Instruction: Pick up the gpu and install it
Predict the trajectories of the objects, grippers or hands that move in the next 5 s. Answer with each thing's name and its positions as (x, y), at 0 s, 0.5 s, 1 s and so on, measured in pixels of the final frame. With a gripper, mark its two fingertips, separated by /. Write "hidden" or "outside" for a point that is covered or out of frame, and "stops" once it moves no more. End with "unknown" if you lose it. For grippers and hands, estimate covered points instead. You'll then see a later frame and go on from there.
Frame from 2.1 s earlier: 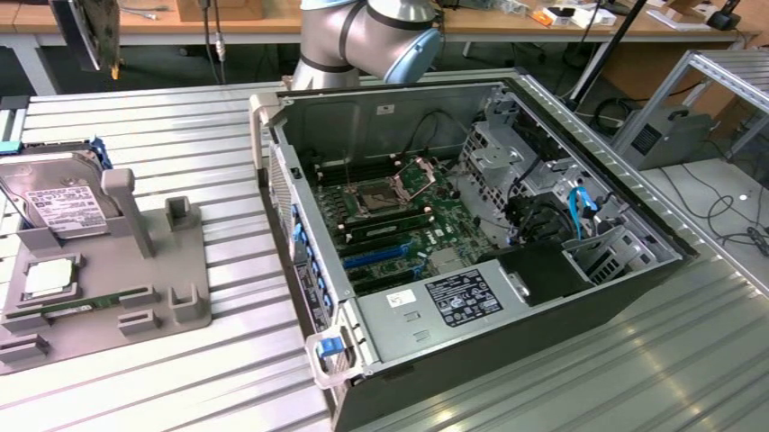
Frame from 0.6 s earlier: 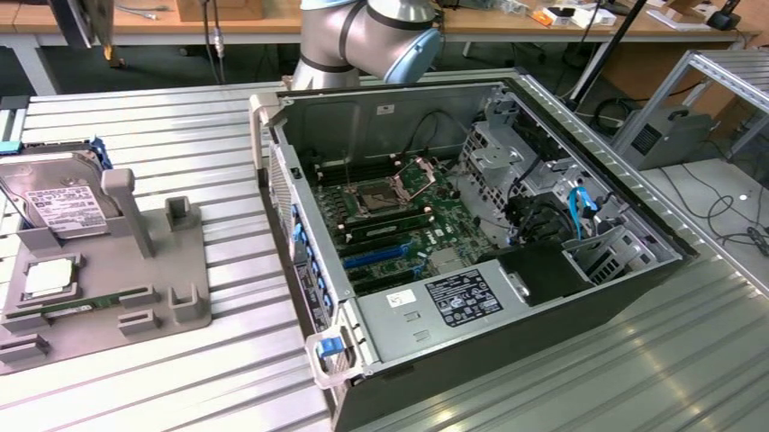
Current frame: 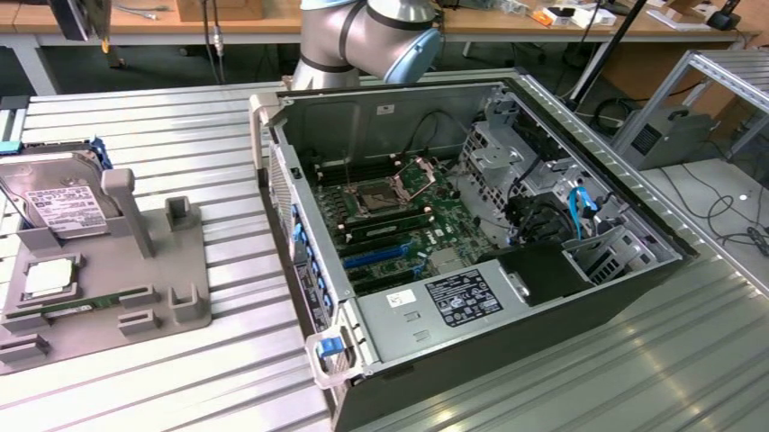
graphics card: (84, 1) (92, 2) (102, 6) (114, 12) (132, 19) (149, 26) (163, 32) (176, 37) (189, 42) (202, 47) (216, 51)
gripper: outside outside outside outside outside outside outside (187, 11)/(162, 9) (196, 17)/(172, 16) (209, 27)/(186, 26) (225, 35)/(203, 33)

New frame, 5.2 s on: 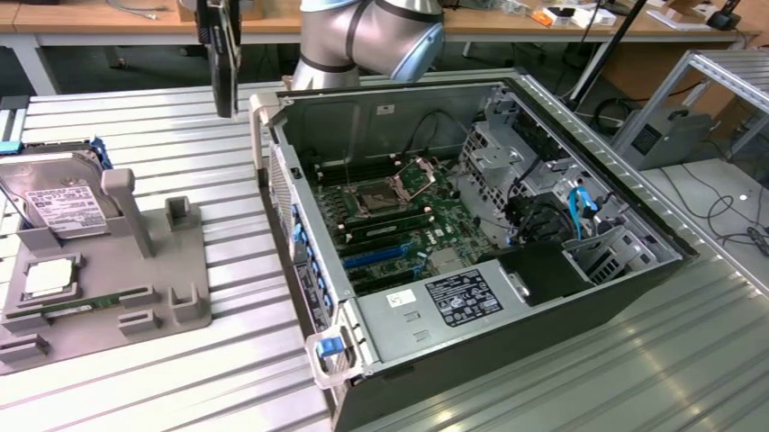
graphics card: (222, 53) (233, 57) (242, 63) (251, 71) (263, 79) (275, 88) (287, 96) (299, 105) (319, 110) (344, 113) (368, 115)
gripper: (229, 37)/(207, 36) (241, 44)/(219, 42) (249, 51)/(228, 50) (256, 59)/(236, 58) (262, 67)/(242, 66) (269, 80)/(249, 79) (279, 90)/(259, 89) (300, 95)/(282, 94) (321, 97)/(303, 96) (351, 100)/(335, 99) (375, 104)/(359, 103)

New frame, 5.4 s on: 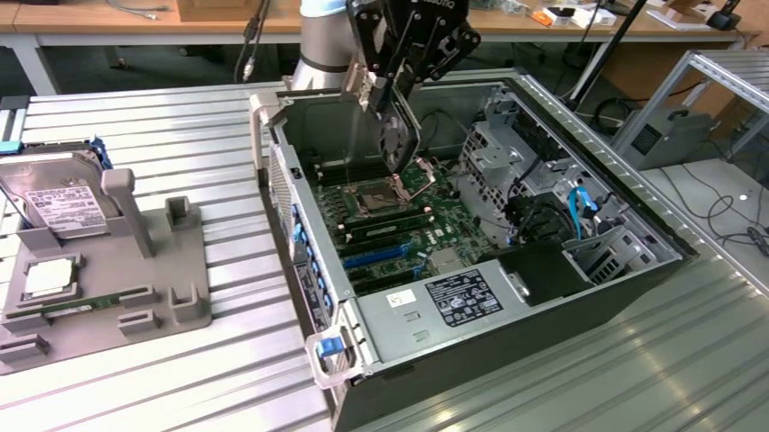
graphics card: (388, 118) (405, 120) (422, 123) (436, 123) (447, 123) (459, 123) (470, 123) stops
gripper: (391, 107)/(377, 106) (410, 111)/(397, 109) (427, 114)/(414, 112) (449, 117)/(437, 115) (463, 117)/(451, 116) (470, 118)/(458, 117) (482, 117)/(470, 118) stops

